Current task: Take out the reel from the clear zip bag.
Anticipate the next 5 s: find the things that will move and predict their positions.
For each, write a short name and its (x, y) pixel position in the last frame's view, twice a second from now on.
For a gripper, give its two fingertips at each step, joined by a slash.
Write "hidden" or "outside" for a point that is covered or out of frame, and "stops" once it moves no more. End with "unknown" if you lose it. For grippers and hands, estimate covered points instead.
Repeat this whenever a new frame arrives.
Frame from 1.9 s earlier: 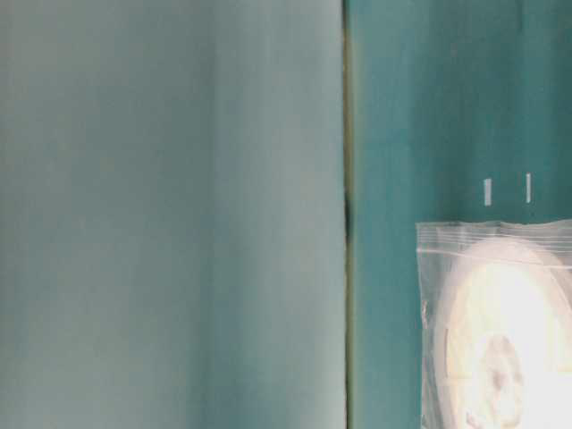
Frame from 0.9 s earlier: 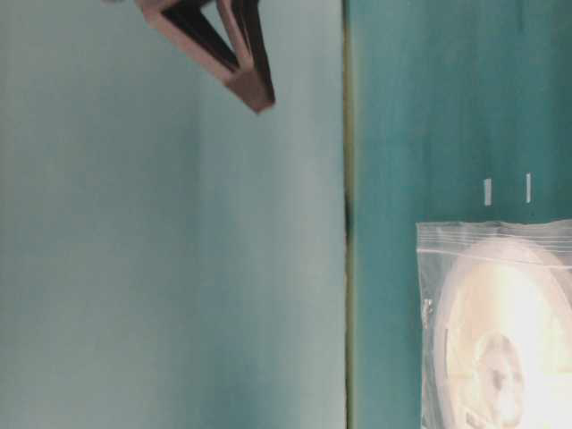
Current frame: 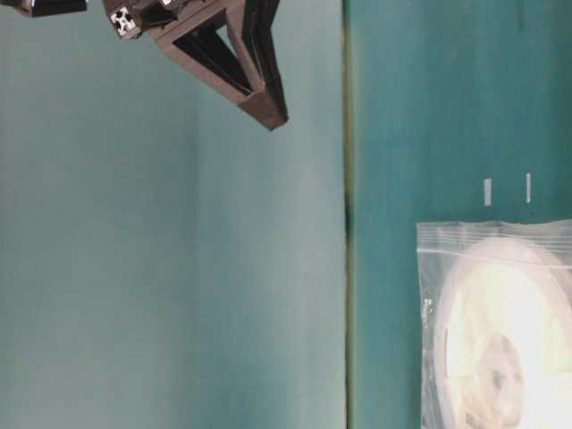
white component reel: (503, 380) (503, 380) (503, 379) (503, 378) (503, 377) (502, 376) (501, 375) (502, 374) (504, 385) (504, 394) (504, 396)
clear zip bag: (509, 375) (509, 375) (508, 375) (507, 374) (505, 374) (503, 375) (503, 375) (502, 375) (502, 380) (502, 384) (502, 386)
black gripper: (272, 130)/(287, 121) (289, 128)/(310, 113) (320, 126)/(339, 109) (352, 125)/(368, 106) (389, 142)/(402, 120) (423, 197)/(439, 162) (449, 254)/(474, 203) (474, 278)/(498, 223) (480, 302)/(506, 246) (476, 314)/(505, 258) (477, 311)/(501, 262)

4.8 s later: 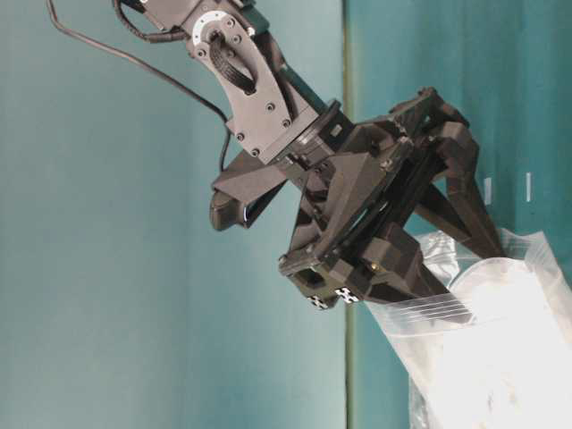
white component reel: (503, 398) (505, 394) (507, 389) (508, 379) (509, 334) (509, 268) (509, 201) (507, 162) (508, 124) (505, 86) (502, 56)
clear zip bag: (501, 387) (503, 384) (504, 381) (505, 378) (506, 375) stops
black gripper: (474, 319)/(503, 264) (482, 300)/(498, 259) (491, 280)/(493, 255) (493, 268)/(489, 247) (498, 223)/(494, 202) (504, 153)/(500, 133) (503, 88)/(499, 66) (494, 52)/(490, 33) (491, 15)/(488, 6) outside outside

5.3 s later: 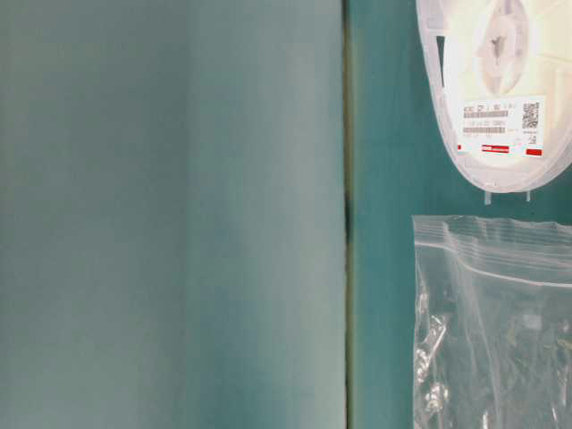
clear zip bag: (506, 371) (506, 371) (506, 365) (508, 363) (509, 360) stops

